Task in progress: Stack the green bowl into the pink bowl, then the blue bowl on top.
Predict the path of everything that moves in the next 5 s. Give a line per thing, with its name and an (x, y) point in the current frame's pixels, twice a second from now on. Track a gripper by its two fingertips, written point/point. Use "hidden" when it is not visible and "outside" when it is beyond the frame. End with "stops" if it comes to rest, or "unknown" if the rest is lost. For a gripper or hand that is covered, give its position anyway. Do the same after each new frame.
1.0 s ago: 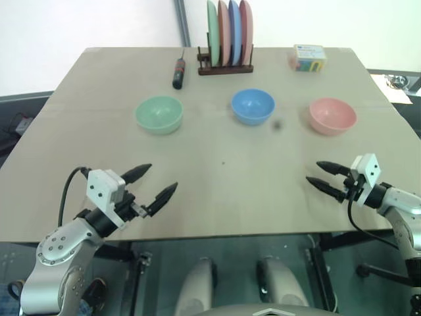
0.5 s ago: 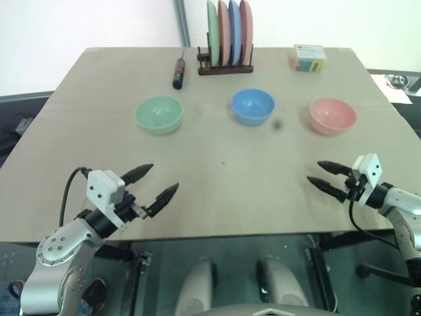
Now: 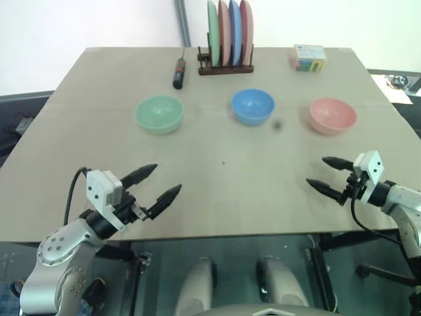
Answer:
pink bowl: (332, 117) (332, 117) (333, 116) (322, 113) (267, 114) (232, 159) stops
green bowl: (159, 115) (159, 115) (159, 115) (159, 115) (159, 115) (159, 115) (159, 115) (159, 115) (159, 115) (157, 111) (228, 102)
left gripper: (158, 164)/(182, 184) (168, 157)/(190, 180) (177, 153)/(198, 179) (177, 156)/(199, 182) (178, 155)/(199, 182) (179, 152)/(199, 178) (174, 140)/(194, 163) (169, 128)/(190, 148) (166, 122)/(189, 142) (170, 120)/(178, 126) (228, 125)/(236, 132)
right gripper: (322, 158)/(306, 179) (324, 126)/(307, 147) (321, 115)/(307, 133) (310, 120)/(303, 129) (265, 127)/(260, 139) (232, 163)/(235, 184) (257, 140)/(253, 165) (281, 117)/(271, 146) (299, 102)/(285, 134) (302, 101)/(287, 132) (298, 105)/(284, 138)

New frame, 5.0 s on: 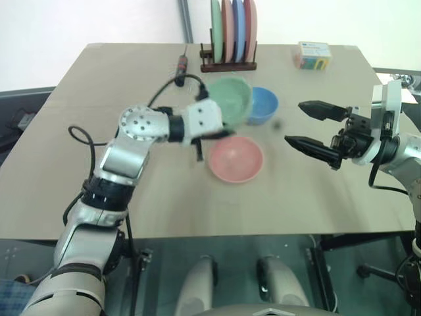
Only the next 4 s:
green bowl: (228, 102) (237, 157) (233, 156) stops
blue bowl: (253, 107) (253, 107) (253, 107) (253, 107) (246, 98) (239, 86) (236, 118) (233, 153) (235, 153)
left gripper: (228, 125)/(236, 132) (242, 158)/(239, 176) (207, 113)/(218, 129) (126, 138)/(144, 148) (125, 138)/(144, 149) (128, 135)/(148, 148) (138, 131)/(156, 144) (147, 136)/(162, 150) (144, 147)/(159, 160)
right gripper: (298, 105)/(284, 138) (298, 107)/(285, 139) (289, 103)/(276, 135) (251, 102)/(245, 130) (245, 103)/(240, 123) (240, 103)/(236, 114) (245, 129)/(245, 144) (262, 129)/(265, 158) (291, 115)/(285, 144)

